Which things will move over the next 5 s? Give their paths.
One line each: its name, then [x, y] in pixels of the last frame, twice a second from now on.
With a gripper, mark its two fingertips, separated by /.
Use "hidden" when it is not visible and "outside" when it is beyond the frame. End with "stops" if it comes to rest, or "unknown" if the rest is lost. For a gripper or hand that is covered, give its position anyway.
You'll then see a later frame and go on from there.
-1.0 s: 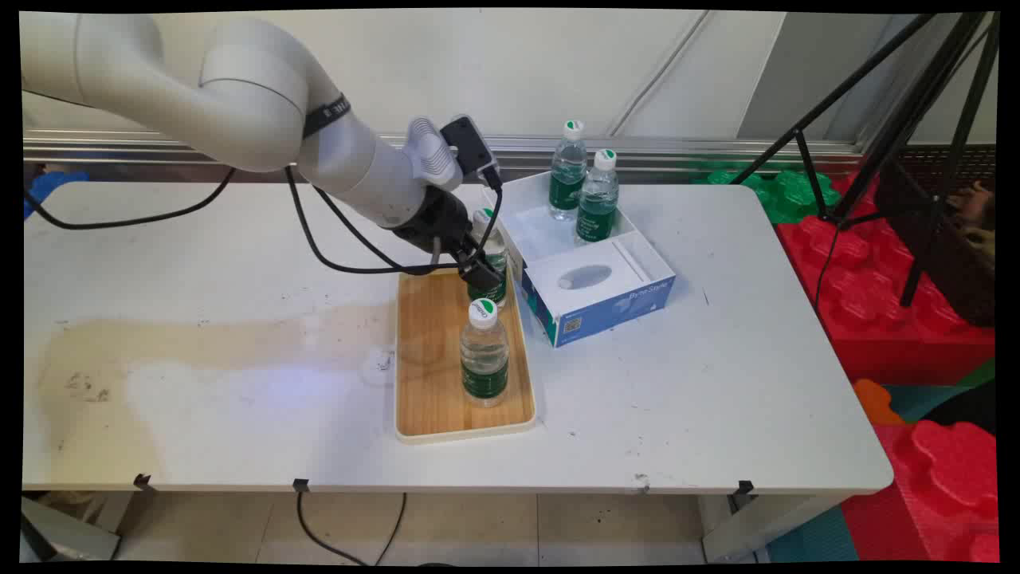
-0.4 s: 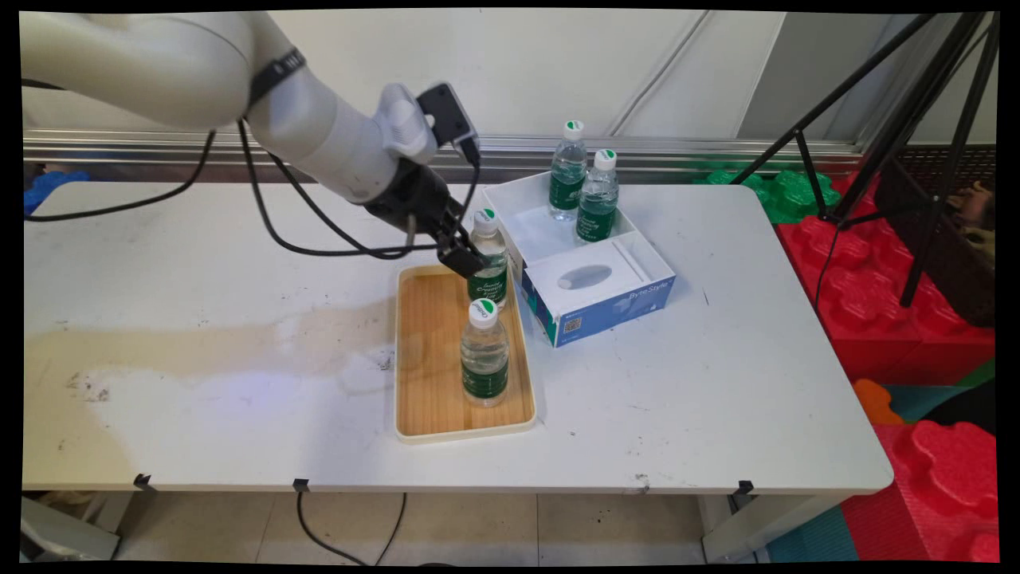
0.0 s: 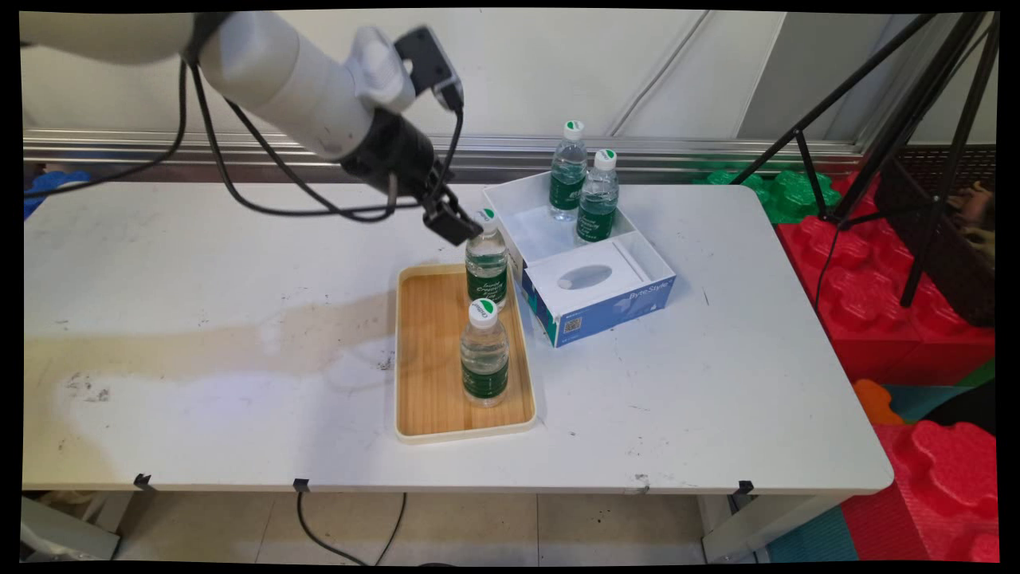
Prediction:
water bottle with green label: [598, 204] [598, 204] [598, 204] [598, 204] [598, 204] [598, 203] [600, 196] [602, 180] [589, 137] [551, 106] [495, 104]
black robot gripper: [472, 238]/[470, 209] [497, 192]/[492, 166] [547, 174]/[537, 150] [588, 183]/[576, 160] [614, 195]/[600, 171] [630, 206]/[614, 181] [631, 197]/[616, 174] [633, 182]/[620, 161] [622, 140]/[610, 120] [583, 113]/[572, 92] [524, 109]/[517, 87]

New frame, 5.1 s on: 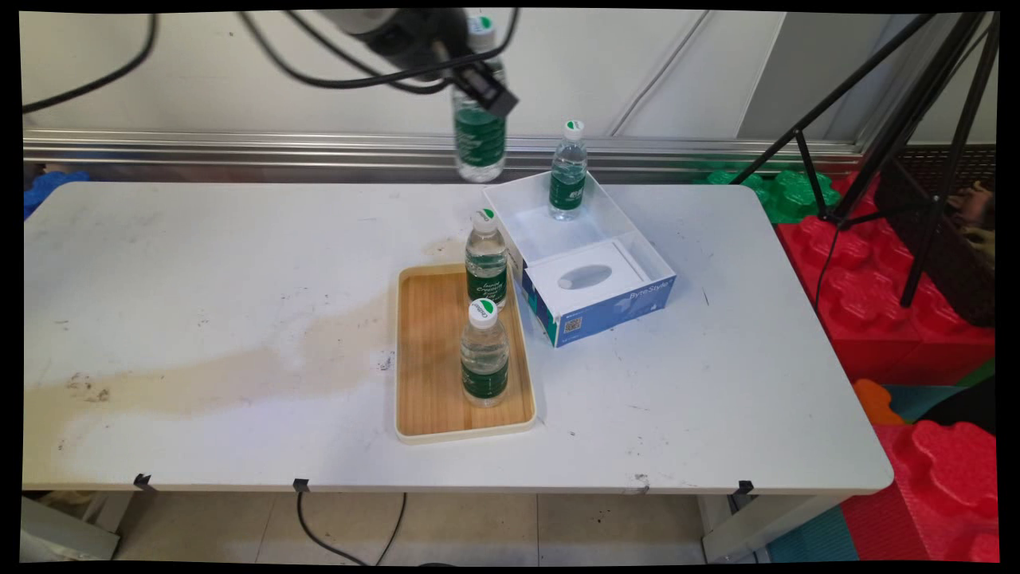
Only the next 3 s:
water bottle with green label: [480, 104] [398, 151] [373, 209] [383, 253] [400, 287] [416, 304] [426, 316]
black robot gripper: [508, 108]/[502, 86] [425, 160]/[424, 133] [395, 218]/[397, 190] [405, 265]/[406, 236] [422, 300]/[422, 271] [437, 317]/[437, 290] [445, 328]/[445, 301]

